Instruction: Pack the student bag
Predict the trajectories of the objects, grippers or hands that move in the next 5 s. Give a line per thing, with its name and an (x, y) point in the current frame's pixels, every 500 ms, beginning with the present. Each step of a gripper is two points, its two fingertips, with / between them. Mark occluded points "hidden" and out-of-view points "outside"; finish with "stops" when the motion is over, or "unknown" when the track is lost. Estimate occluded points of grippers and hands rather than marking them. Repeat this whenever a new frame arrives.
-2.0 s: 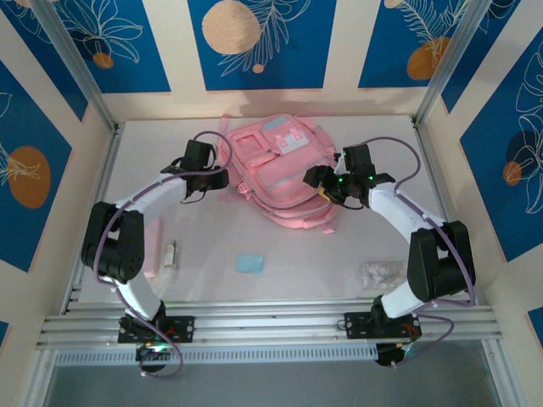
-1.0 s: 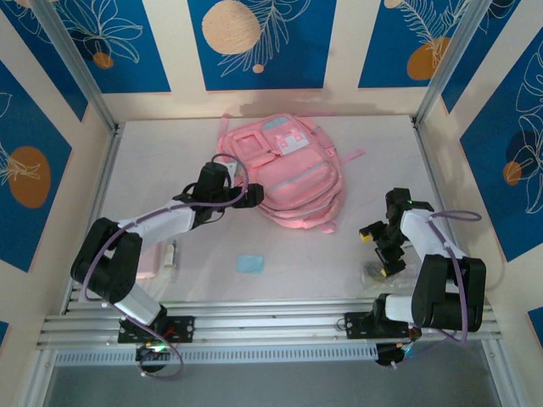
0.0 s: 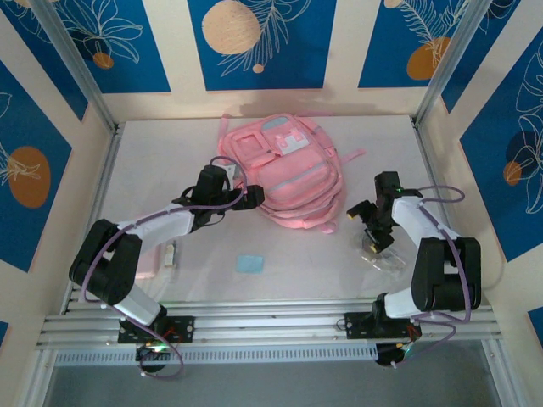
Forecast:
clear plastic stationery packet: (379, 254) (373, 251) (356, 246) (346, 248) (335, 254) (330, 259) (329, 260) (330, 259) (350, 248) (361, 227) (360, 212)
robot's left gripper: (240, 196)/(263, 194) (241, 196)/(264, 194) (243, 195)/(266, 193) (243, 195)/(265, 193) (243, 196)/(265, 194) (243, 196)/(265, 194) (243, 197)/(265, 194) (243, 197)/(265, 194) (246, 182)/(268, 184) (270, 183)/(285, 197) (277, 195)/(285, 206)
robot's right gripper: (354, 220)/(372, 244) (371, 239)/(389, 264) (341, 231)/(362, 253) (337, 219)/(365, 230) (327, 230)/(354, 239) (313, 256)/(343, 258) (313, 263)/(339, 262) (325, 261)/(325, 261) (345, 252)/(345, 252) (356, 227)/(357, 227) (354, 218)/(354, 218)

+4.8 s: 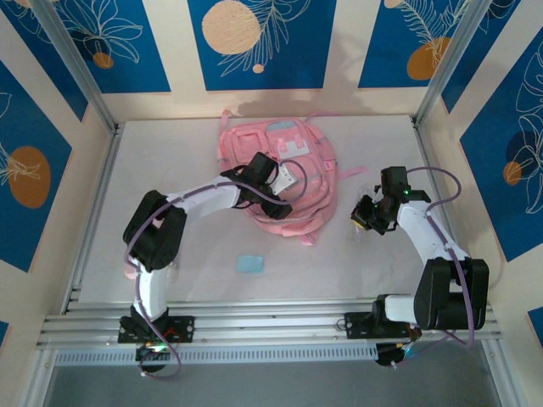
pink backpack: (279, 175) (279, 172) (282, 171) (283, 169) (283, 167) (282, 164) (282, 164) (281, 163) (280, 163) (275, 166) (269, 169)
clear plastic stationery packet: (361, 213) (357, 212) (341, 204) (316, 182) hidden hidden hidden hidden hidden hidden hidden
robot's left gripper: (276, 194)/(288, 210) (283, 198)/(283, 199) (287, 179)/(287, 179) (288, 159)/(288, 159) (289, 150)/(289, 150) (285, 143)/(285, 143) (282, 143)/(282, 143) (280, 141)/(280, 141) (278, 143)/(278, 143) (272, 162)/(272, 162) (223, 179)/(248, 177)
robot's right gripper: (355, 220)/(355, 220) (353, 217)/(353, 217) (338, 212)/(339, 212) (310, 181)/(310, 181) (280, 159)/(280, 159) (272, 145)/(277, 163) (288, 149)/(291, 155) (267, 145)/(268, 147) (278, 145)/(281, 152) (299, 164)/(315, 179) (294, 182)/(317, 193)

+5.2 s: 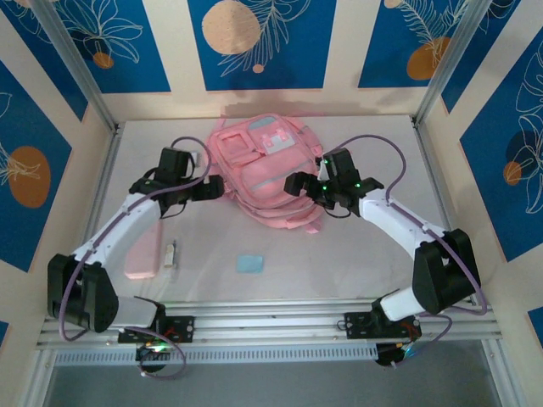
robot's left gripper: (190, 188)/(219, 185) (133, 229)/(162, 217) (126, 242)/(150, 223) (145, 241)/(170, 225) (141, 232)/(171, 226) (143, 230)/(171, 227) (144, 229)/(171, 226) (153, 212)/(174, 208) (146, 217)/(175, 214) (142, 222)/(171, 222) (145, 224)/(171, 223)
robot's right gripper: (288, 187)/(312, 196) (288, 188)/(313, 196) (289, 189)/(314, 197) (289, 191)/(314, 199) (289, 190)/(313, 198) (289, 190)/(313, 198) (289, 189)/(313, 198) (278, 192)/(301, 197) (264, 199)/(288, 202) stops

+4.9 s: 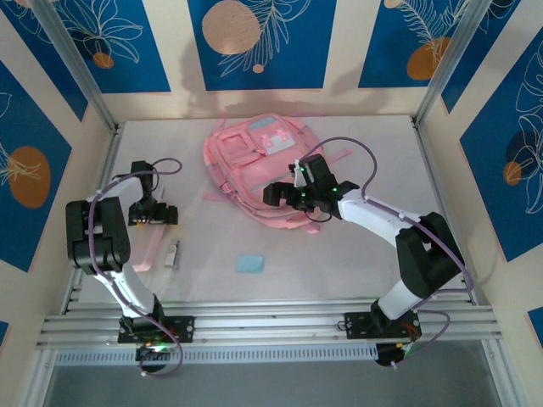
pink pencil case: (150, 241) (154, 239) (173, 220) (211, 179) (259, 172) (262, 176) (316, 176) (348, 178) (349, 181) (345, 183) hidden
robot's left gripper: (145, 224)/(171, 224) (150, 218)/(168, 217) (156, 207)/(164, 206) (205, 157)/(211, 154) (259, 149)/(262, 147) (257, 152)/(270, 146) (259, 166)/(283, 171) (274, 179)/(292, 194) (284, 185)/(285, 185) (280, 158)/(280, 158) (285, 153)/(286, 153)
robot's right gripper: (266, 197)/(290, 201) (266, 197)/(290, 201) (265, 198)/(289, 201) (257, 196)/(276, 195) (260, 183)/(270, 180) (270, 185)/(272, 184) (320, 185)/(323, 187) (351, 186)/(355, 189) (351, 187)/(355, 191) (334, 187)/(337, 191) (292, 171)/(296, 175)

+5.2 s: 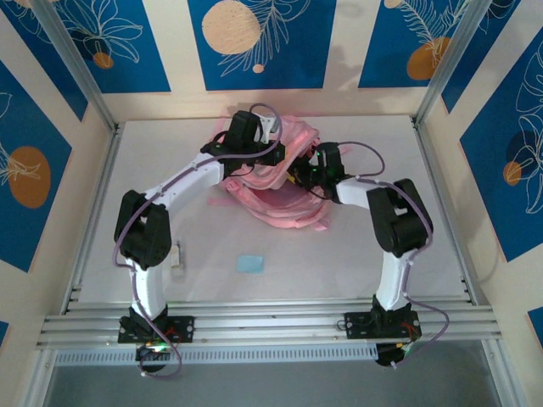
robot's left gripper: (286, 152)/(286, 152) (285, 153)/(285, 153) (274, 154)/(287, 155) (222, 166)/(237, 162) (238, 174)/(238, 174) (245, 176)/(245, 175) stops
robot's right gripper: (282, 166)/(285, 171) (289, 163)/(297, 176) (310, 185)/(325, 197) (303, 200)/(319, 212) (306, 193)/(321, 204) (323, 183)/(341, 192) (282, 190)/(297, 194) (255, 200)/(264, 204) (246, 202)/(255, 205) (258, 200)/(260, 201) (264, 206)/(264, 206)

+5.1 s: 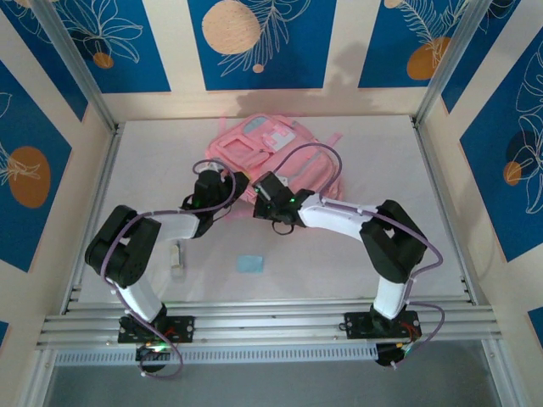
robot's left gripper: (246, 176)/(246, 175) (245, 176)/(245, 176) (239, 172)/(240, 171) (239, 173)/(244, 170) (247, 188)/(255, 181) (249, 198)/(258, 190) (248, 199)/(257, 191) (248, 197)/(257, 189) (252, 206)/(261, 196) (263, 197)/(263, 197) (264, 197)/(264, 197)
robot's right gripper: (265, 207)/(265, 207) (274, 217)/(274, 217) (298, 225)/(299, 225) (306, 212)/(306, 212) (288, 210)/(298, 210) (273, 214)/(282, 214) (270, 209)/(277, 209) (273, 217)/(275, 217) (276, 213)/(276, 213) (282, 215)/(282, 215) (297, 214)/(297, 214)

